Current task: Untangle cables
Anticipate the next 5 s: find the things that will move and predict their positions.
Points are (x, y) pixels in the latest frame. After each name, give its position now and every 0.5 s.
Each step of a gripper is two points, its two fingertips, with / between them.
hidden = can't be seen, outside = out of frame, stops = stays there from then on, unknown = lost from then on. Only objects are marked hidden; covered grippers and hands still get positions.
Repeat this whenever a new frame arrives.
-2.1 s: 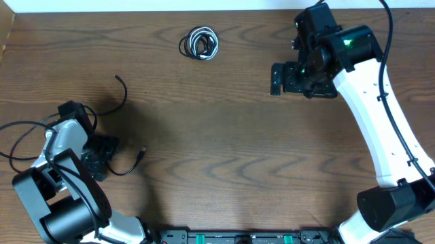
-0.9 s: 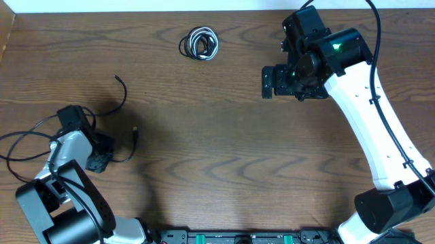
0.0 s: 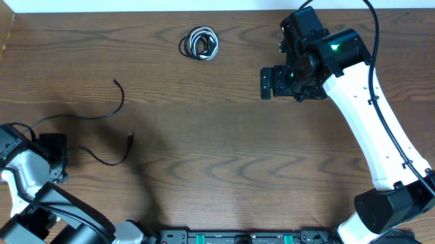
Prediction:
long black cable: (65, 133) (65, 133) (65, 133) (65, 139) (57, 147) (52, 154) stops
robot's left gripper: (62, 170)/(62, 142) (46, 173)/(51, 143) (42, 177)/(44, 162) (32, 176)/(32, 175) outside outside (38, 186)/(40, 155) (71, 210)/(76, 181) (81, 217)/(84, 189) (85, 212)/(85, 186) (95, 212)/(94, 186)

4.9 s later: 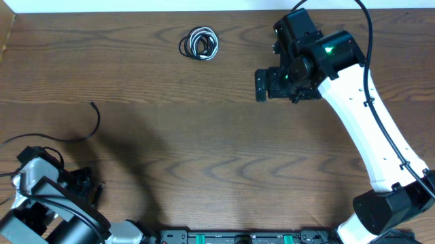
long black cable: (50, 156) (49, 156) (50, 155) (52, 152) (54, 146) (56, 142) (56, 138) (56, 139) (57, 143) (58, 146) (58, 153)
robot's left gripper: (94, 211)/(94, 186) (92, 203)/(90, 182) (81, 192)/(81, 191) (84, 177)/(84, 176) (90, 168)/(90, 146) (73, 131)/(75, 114) (72, 122)/(73, 121) (89, 124)/(90, 123) (93, 125)/(93, 124) (97, 135)/(98, 134) (87, 169)/(87, 168)
robot's right gripper: (257, 93)/(295, 92) (258, 94)/(295, 93) (257, 93)/(295, 92) (257, 92)/(294, 91) (254, 93)/(291, 91) (252, 92)/(289, 90) (244, 97)/(281, 93) (240, 98)/(277, 93) (235, 100)/(271, 95) (235, 100)/(271, 94) (238, 106)/(275, 100)

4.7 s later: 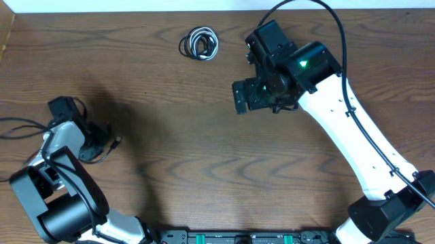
long black cable: (58, 148) (58, 156) (58, 163) stops
black USB cable: (195, 44) (195, 44) (195, 44) (195, 44) (195, 44) (195, 44) (195, 44) (195, 44) (194, 44) (187, 50) (210, 90)
white cable: (203, 43) (203, 43) (203, 43) (203, 43) (203, 43) (203, 43) (203, 43) (203, 43) (202, 43) (194, 45) (212, 86)
robot's left gripper: (96, 148)/(97, 147) (80, 175)/(81, 174) (51, 140)/(52, 138) (43, 133)/(50, 122) (63, 97)/(81, 79) (145, 76)/(175, 67) (164, 35)/(194, 28) (186, 54)/(199, 51) (194, 52)/(195, 51) (187, 32)/(188, 32) (202, 72)/(203, 72)
robot's right gripper: (237, 104)/(274, 98) (238, 107)/(275, 101) (238, 106)/(275, 100) (238, 105)/(274, 100) (236, 107)/(272, 102) (239, 113)/(274, 108) (237, 114)/(272, 110) (237, 114)/(272, 110) (236, 113)/(271, 109) (237, 115)/(271, 111) (220, 107)/(252, 107)

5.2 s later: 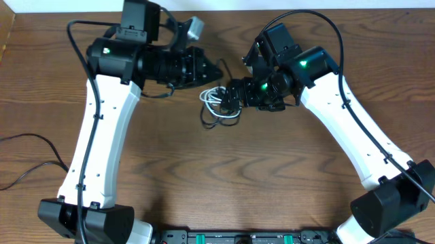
black USB cable: (220, 106) (210, 98) (229, 113) (233, 101) (230, 98) (224, 110) (229, 110) (241, 107) (240, 110) (222, 117) (224, 120)
white cable: (220, 102) (217, 98) (233, 115) (237, 104) (233, 103) (227, 114) (233, 117) (260, 119) (273, 116) (242, 115) (233, 115)
robot's left gripper: (222, 75)/(223, 74) (246, 73)/(246, 73) (243, 77)/(243, 76) (252, 69)/(253, 68) (235, 64)/(235, 64) (230, 79)/(231, 78) (242, 74)/(242, 73) (209, 57)/(209, 56) (153, 83)/(154, 82) (129, 96)/(130, 95) (205, 85)/(205, 84)
robot's right gripper: (222, 105)/(253, 106) (237, 116)/(271, 116) (259, 93)/(289, 101) (240, 116)/(273, 118) (262, 111)/(296, 118) (251, 94)/(275, 105) (232, 112)/(262, 116) (267, 121)/(302, 127) (298, 115)/(332, 128) (281, 104)/(311, 116) (253, 111)/(286, 115)

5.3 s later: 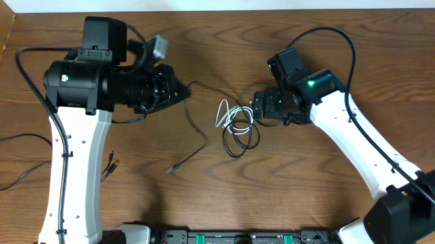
black USB cable: (224, 124) (226, 124) (232, 120) (222, 124) (238, 129) (235, 121) (232, 121) (230, 125) (227, 123) (226, 123) (250, 102)
white cable: (234, 118) (232, 119) (239, 123) (236, 137) (251, 150) (255, 152) (255, 152) (255, 152) (255, 152) (255, 152) (273, 137)
robot's left gripper: (186, 94)/(187, 94) (193, 96)/(194, 96) (218, 99)/(218, 99) (207, 145)/(207, 147) (200, 153)/(200, 155) (192, 95)/(191, 96) (192, 94)/(192, 95) (190, 85)/(190, 85) (189, 80)/(189, 80) (189, 80)/(189, 80) (186, 50)/(186, 50)
robot's right gripper: (256, 111)/(290, 114) (244, 115)/(275, 118) (242, 116)/(273, 120) (263, 120)/(281, 123) (297, 118)/(314, 124) (318, 80)/(318, 80) (289, 89)/(316, 93) (234, 115)/(254, 109) (232, 110)/(253, 105) (233, 112)/(242, 110) (245, 105)/(245, 105)

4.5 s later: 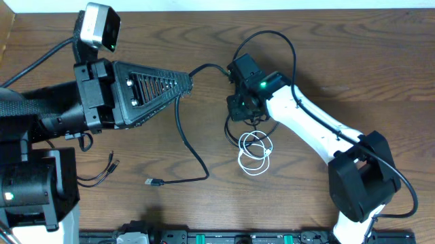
black USB cable: (226, 123) (250, 102) (274, 82) (319, 96) (300, 99) (280, 102) (271, 102) (265, 102) (263, 100) (260, 99) (258, 98)
white cable: (255, 152) (273, 137) (292, 121) (336, 142) (311, 97) (326, 107) (312, 126) (275, 125) (277, 124) stops
robot's left gripper: (189, 80)/(189, 80) (186, 50)/(186, 50) (189, 45)/(190, 30) (173, 87)/(190, 67) (164, 122)/(193, 110) (188, 111)/(218, 108) (204, 112)/(233, 110) (216, 124)/(244, 119) (232, 124)/(261, 124) (242, 120)/(269, 120) (246, 105)/(267, 104)
robot's right gripper: (233, 112)/(242, 110) (245, 105)/(245, 105) (322, 63)/(322, 63) (377, 51)/(377, 51) outside outside outside (295, 13)/(295, 13) outside outside outside

